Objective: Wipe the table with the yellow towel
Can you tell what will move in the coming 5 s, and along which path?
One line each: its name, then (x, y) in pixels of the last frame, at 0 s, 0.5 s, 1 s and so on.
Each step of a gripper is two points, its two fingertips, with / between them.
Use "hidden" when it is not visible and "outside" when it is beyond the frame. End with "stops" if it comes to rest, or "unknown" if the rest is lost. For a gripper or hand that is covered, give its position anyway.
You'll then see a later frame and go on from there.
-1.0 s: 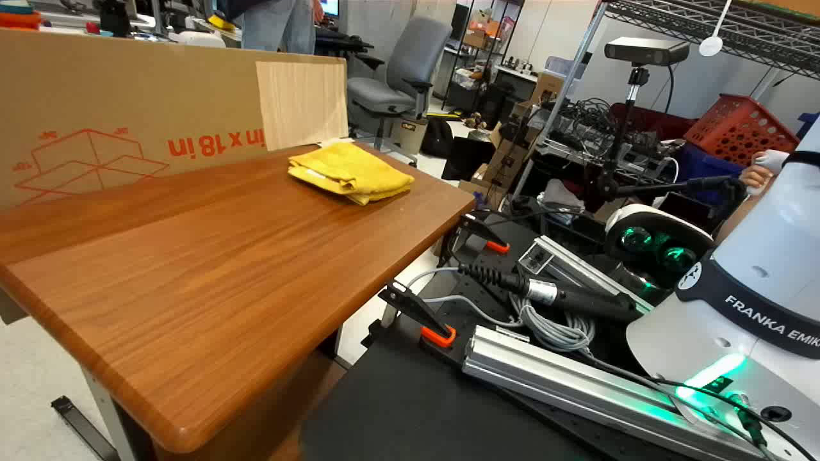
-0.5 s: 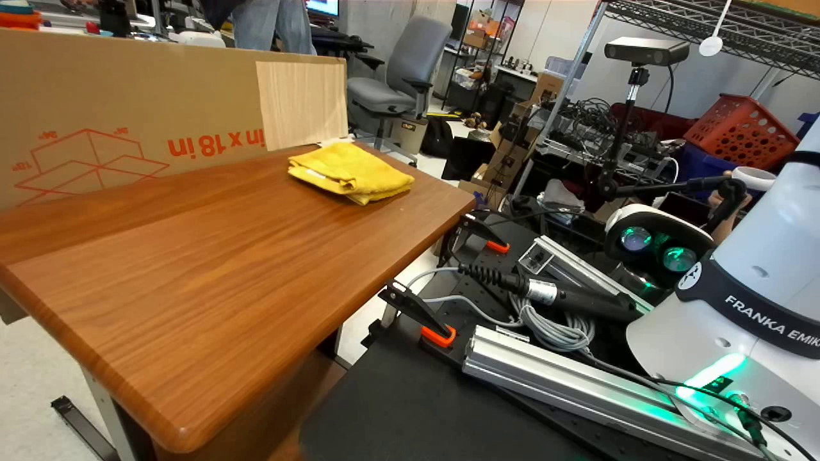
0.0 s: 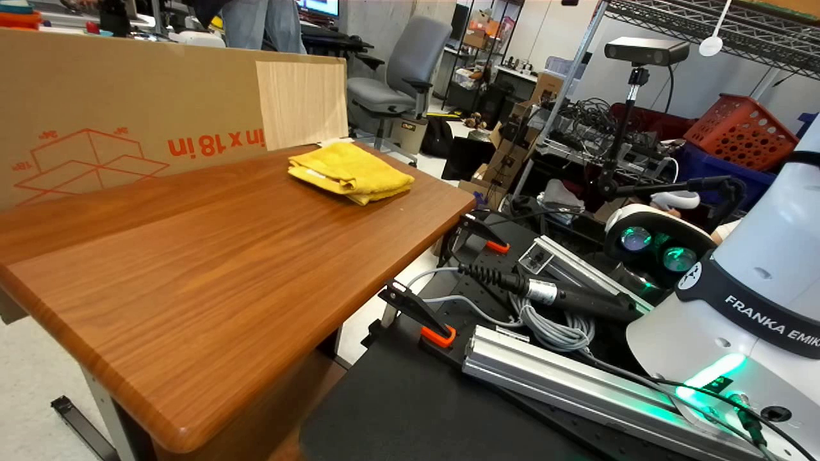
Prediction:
yellow towel: (350, 173) (350, 173) (350, 173) (350, 173) (354, 173) (360, 174) (350, 186) (338, 198) (319, 206) (300, 215) (297, 232)
gripper: (568, 7)/outside (459, 41)/(421, 24) (398, 96)/(352, 88) (390, 102)/(344, 95) (381, 137)/(335, 135) (389, 176)/(346, 180) (394, 182)/(353, 190) (373, 213)/(334, 235) (370, 214)/(331, 236) (344, 222)/(299, 248) (341, 233)/(302, 268)

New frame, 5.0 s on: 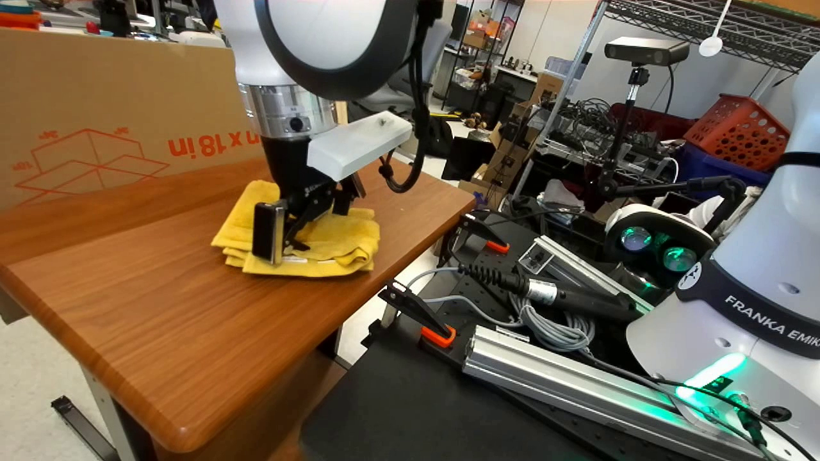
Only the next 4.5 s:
yellow towel: (297, 232) (296, 232) (302, 215) (308, 197) (317, 184) (344, 199) (329, 232) (198, 316) (179, 299) (167, 276)
gripper: (341, 233)/(302, 268) (341, 233)/(303, 268) (285, 248)/(235, 288) (273, 217)/(217, 239) (360, 195)/(316, 200) (408, 199)/(369, 198) (383, 240)/(339, 254) (278, 300)/(209, 341) (215, 245)/(131, 269) (210, 183)/(129, 189)

